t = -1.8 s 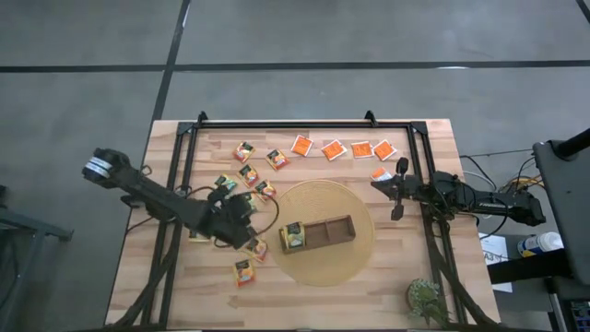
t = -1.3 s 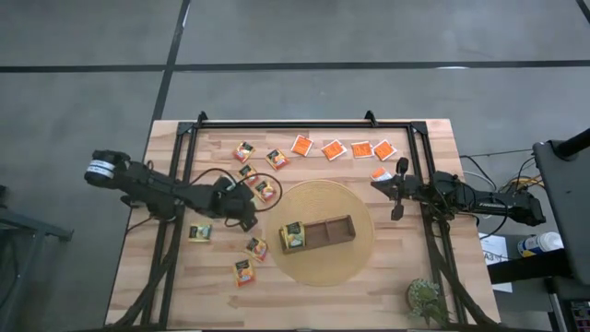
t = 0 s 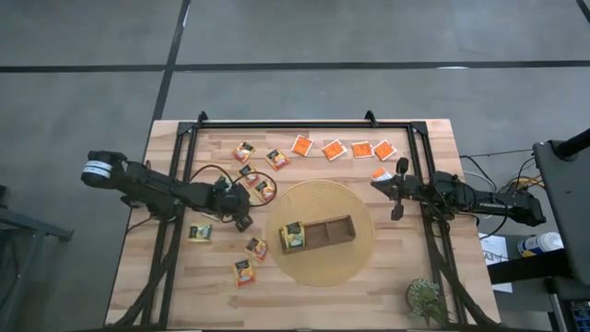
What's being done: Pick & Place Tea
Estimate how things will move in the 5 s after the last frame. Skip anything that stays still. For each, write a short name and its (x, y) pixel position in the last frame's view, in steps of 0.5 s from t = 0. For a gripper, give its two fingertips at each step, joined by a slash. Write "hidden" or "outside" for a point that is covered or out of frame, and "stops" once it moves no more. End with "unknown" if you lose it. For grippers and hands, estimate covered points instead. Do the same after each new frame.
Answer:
green tea packet: hidden hidden (271, 210) (281, 218) (294, 227) (297, 231) (293, 230) stops
robot's left gripper: (243, 206)/(246, 209) (256, 208)/(256, 208) (270, 212)/(270, 213) (288, 229)/(288, 230) (298, 234)/(298, 234) (294, 236)/(294, 237) (290, 236)/(291, 237) (289, 234)/(290, 237) (291, 236)/(293, 244) (293, 237)/(296, 245) (298, 246)/(300, 251)

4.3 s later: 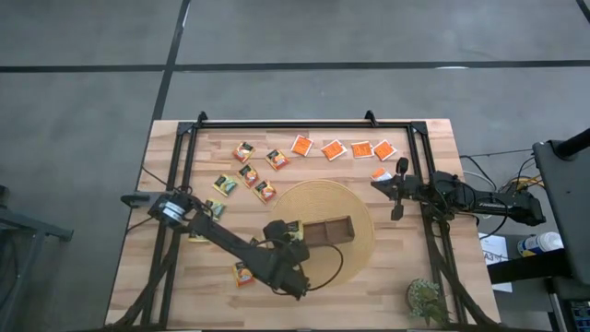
robot's left gripper: (294, 236)/(297, 243) (293, 241)/(296, 248) (300, 250)/(300, 250) (294, 239)/(294, 239) (297, 244)/(297, 244) (298, 246)/(298, 246) (298, 243)/(298, 243) (296, 239)/(296, 239) (303, 249)/(303, 249) (282, 243)/(282, 243) (260, 230)/(260, 230)

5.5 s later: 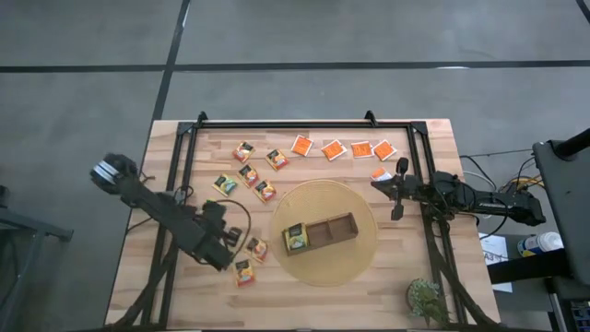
green tea packet: hidden hidden hidden hidden hidden hidden (264, 226) (301, 235) stops
robot's left gripper: (222, 220)/(222, 220) (209, 225)/(209, 225) (205, 228)/(211, 233) (199, 227)/(210, 233) (202, 233)/(213, 237) (223, 239)/(223, 239) (271, 230)/(272, 230) (302, 239)/(302, 239) (300, 239)/(300, 239) (298, 244)/(298, 245) (299, 244)/(299, 249)

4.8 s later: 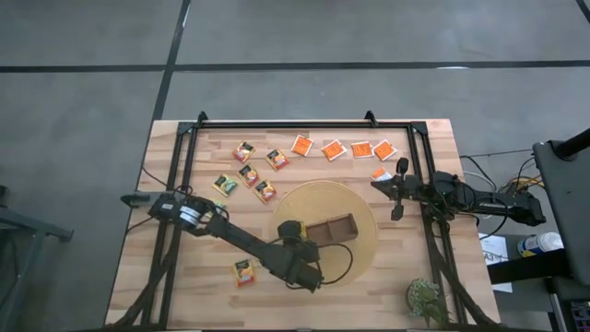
green tea packet: (298, 233) (299, 240) (301, 243) hidden hidden hidden (300, 245) (298, 247) (301, 249) hidden (299, 252)
robot's left gripper: (299, 244)/(299, 246) (299, 244)/(300, 255) (302, 248)/(303, 259) (302, 253)/(302, 254) (305, 258)/(305, 258) (305, 259)/(305, 259) (306, 256)/(306, 256) (297, 256)/(297, 256) (303, 260)/(303, 260) (295, 249)/(295, 249) (275, 233)/(275, 233)

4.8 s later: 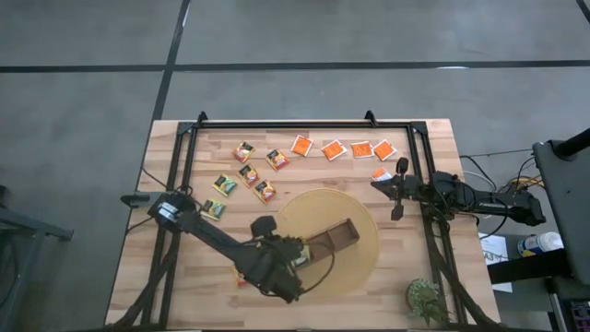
green tea packet: (213, 209) (213, 209) hidden hidden hidden hidden hidden hidden (289, 233) hidden (298, 247)
robot's left gripper: (280, 237)/(280, 237) (256, 220)/(256, 220) (228, 216)/(229, 216) (222, 215)/(227, 219) (212, 205)/(222, 211) (217, 204)/(226, 210) (213, 212)/(221, 216) (242, 209)/(243, 209) (287, 228)/(287, 229) (305, 246)/(306, 246) (303, 257)/(303, 257)

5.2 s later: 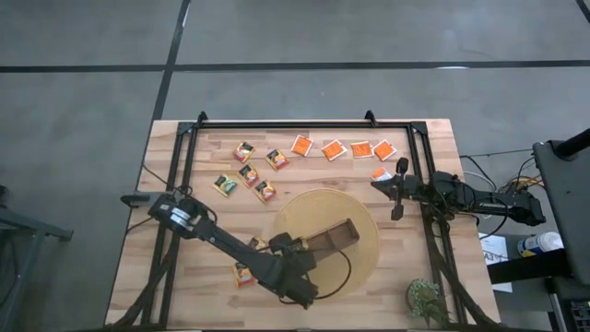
robot's left gripper: (301, 258)/(301, 258) (298, 256)/(299, 257) (301, 252)/(301, 253) (296, 247)/(298, 254) (293, 249)/(297, 264) (298, 248)/(302, 264) (298, 253)/(302, 266) (306, 270)/(306, 270) stops

